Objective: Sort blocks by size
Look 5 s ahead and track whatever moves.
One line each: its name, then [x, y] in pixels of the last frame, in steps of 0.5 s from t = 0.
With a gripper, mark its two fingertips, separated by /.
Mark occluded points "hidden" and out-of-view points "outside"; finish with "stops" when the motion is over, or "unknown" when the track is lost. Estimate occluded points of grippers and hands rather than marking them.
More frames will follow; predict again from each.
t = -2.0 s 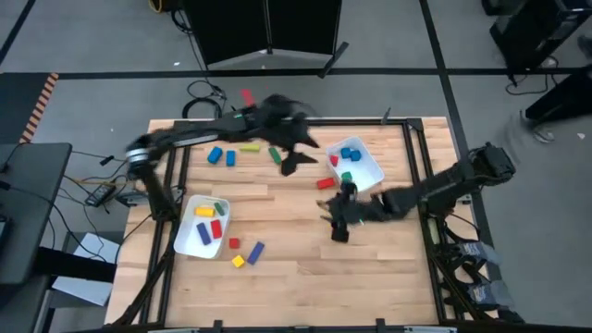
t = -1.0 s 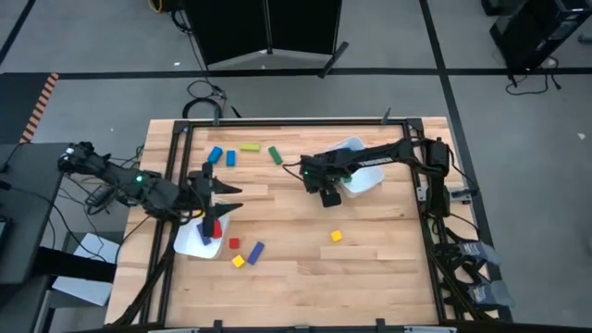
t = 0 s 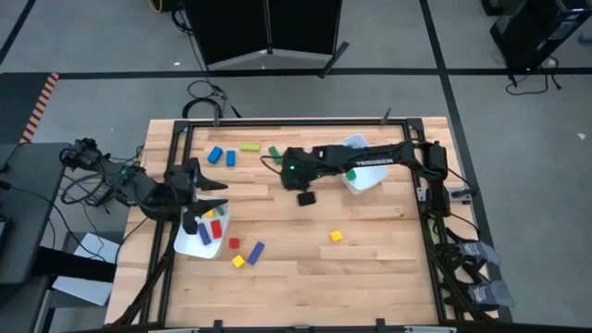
robot's left gripper: [228, 186]/[228, 200] [208, 168]/[207, 181] [207, 161]/[208, 173] [210, 154]/[215, 163] [241, 142]/[247, 151] [270, 146]/[268, 156] [278, 146]/[272, 159] [279, 150]/[277, 155] [275, 157]/[274, 162] [212, 208]/[213, 214] [204, 225]/[209, 245]
robot's right gripper: [290, 185]/[290, 181] [220, 205]/[220, 200] [198, 214]/[199, 202] [208, 195]/[211, 180] [284, 165]/[290, 152] [312, 172]/[317, 159] [319, 167]/[325, 154] [325, 163]/[332, 149] [322, 178]/[325, 164] [322, 219]/[321, 204] [339, 239]/[335, 223]

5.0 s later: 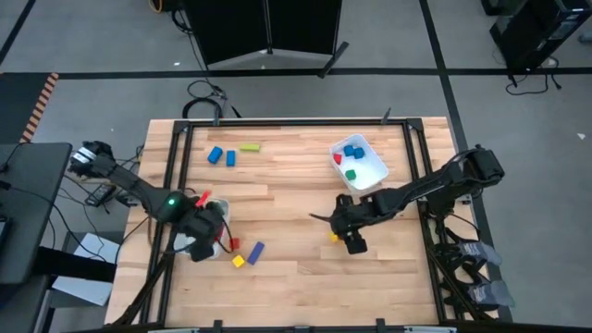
yellow cube: [335, 236] [326, 238] [321, 241] [319, 241] [341, 186] hidden hidden hidden [365, 167] stops
robot's left gripper: [204, 225]/[209, 245] [233, 247]/[236, 265] [246, 257]/[248, 275] [247, 261]/[250, 278] [240, 256]/[242, 273] [238, 254]/[237, 271] [241, 251]/[236, 267] [246, 253]/[243, 261] [273, 215]/[273, 224] [330, 169]/[331, 177] [356, 156]/[359, 163]
robot's right gripper: [339, 239]/[335, 223] [335, 249]/[330, 234] [324, 253]/[321, 234] [319, 248]/[317, 238] [338, 192]/[339, 183] [348, 173]/[357, 154] [342, 179]/[348, 163] [341, 176]/[348, 159] [347, 178]/[354, 159] [349, 174]/[359, 156] [351, 176]/[362, 157]

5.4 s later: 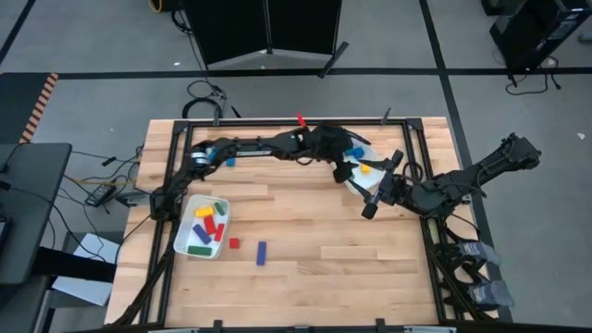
long purple block: [261, 253] [261, 253] [261, 253] [261, 253] [260, 254] [254, 249] [230, 230] [208, 216] [206, 221] stops
robot's left gripper: [352, 148]/[358, 166] [299, 165]/[302, 176] [253, 182]/[255, 192] [246, 192]/[247, 203] [243, 191]/[244, 202] [243, 192]/[244, 202] [228, 176]/[227, 187] [226, 173]/[225, 184] [226, 169]/[230, 177] [228, 169]/[231, 178] [224, 163]/[230, 169]
robot's right gripper: [348, 179]/[358, 160] [318, 194]/[324, 174] [290, 219]/[291, 201] [269, 260]/[262, 243] [265, 261]/[253, 248] [265, 257]/[261, 252] [220, 234]/[217, 227] [202, 224]/[201, 211] [213, 210]/[211, 191] [240, 243]/[239, 224] [238, 231]/[243, 209]

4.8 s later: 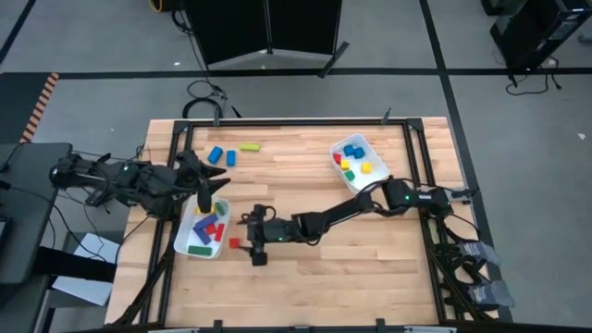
blue cylinder block: [215, 155] [215, 155] [215, 155] [214, 155] [214, 154] [206, 166] [192, 196] [204, 216] [216, 236] [213, 238] [210, 238]
robot's left gripper: [227, 170]/[231, 179] [221, 152]/[228, 158] [211, 146]/[219, 151] [209, 147]/[219, 155] [209, 154]/[219, 160] [209, 149]/[214, 154] [187, 201]/[190, 207] [198, 220]/[200, 230] [212, 218]/[215, 237] [232, 185]/[237, 204] [240, 166]/[248, 184]
robot's right gripper: [235, 247]/[236, 225] [266, 210]/[274, 192] [280, 204]/[289, 186] [279, 204]/[287, 186] [279, 205]/[287, 187] [279, 204]/[287, 187] [260, 223]/[264, 204] [235, 253]/[236, 232] [233, 252]/[234, 232] [230, 251]/[231, 233] [230, 247]/[231, 237]

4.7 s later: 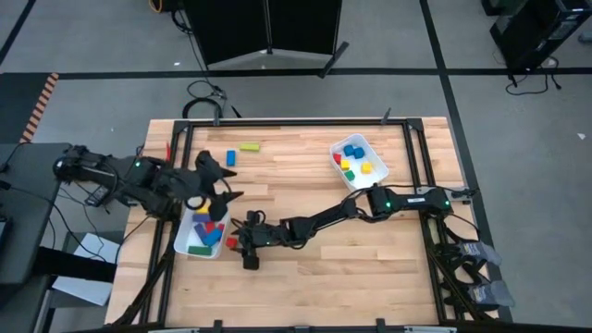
red cube: [231, 242] [224, 244] [267, 216] [310, 189] [352, 162] [355, 161] [357, 160] hidden [357, 161] stops
robot's left gripper: [236, 174]/[243, 193] [241, 166]/[248, 184] [242, 159]/[250, 174] [244, 149]/[251, 159] [221, 144]/[232, 153] [223, 149]/[238, 158] [229, 157]/[235, 160] [219, 149]/[224, 154] [197, 176]/[202, 181] [201, 198]/[205, 202] [205, 202]/[209, 208]
robot's right gripper: [229, 249]/[231, 234] [226, 251]/[227, 242] [237, 253]/[236, 245] [286, 206]/[289, 198] [347, 168]/[355, 162] [334, 163]/[347, 153] [285, 164]/[295, 150] [257, 168]/[263, 154] [251, 154]/[254, 139] [246, 149]/[251, 134] [243, 142]/[249, 129]

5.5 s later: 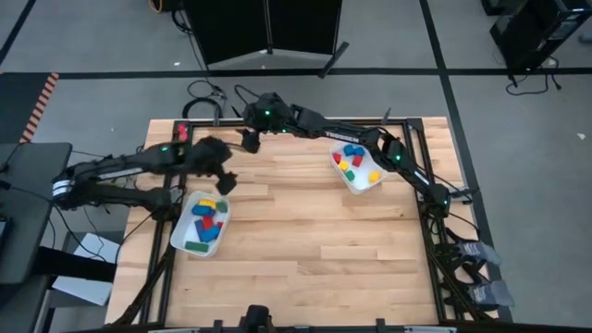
long lime block: hidden hidden hidden hidden hidden [208, 208] hidden [197, 230] stops
robot's left gripper: [225, 159]/[237, 176] [243, 140]/[250, 152] [253, 135]/[254, 149] [250, 143]/[251, 148] [257, 139]/[258, 143] [207, 206]/[208, 211] [213, 206]/[215, 221] [239, 205]/[239, 205] [237, 210]/[237, 210] [228, 211]/[228, 211] [230, 202]/[229, 204]
robot's right gripper: [235, 132]/[241, 117] [275, 129]/[285, 115] [313, 161]/[323, 145] [324, 168]/[334, 151] [327, 176]/[337, 159] [328, 186]/[336, 169] [336, 203]/[340, 190] [363, 200]/[363, 200] [373, 203]/[373, 203] stops

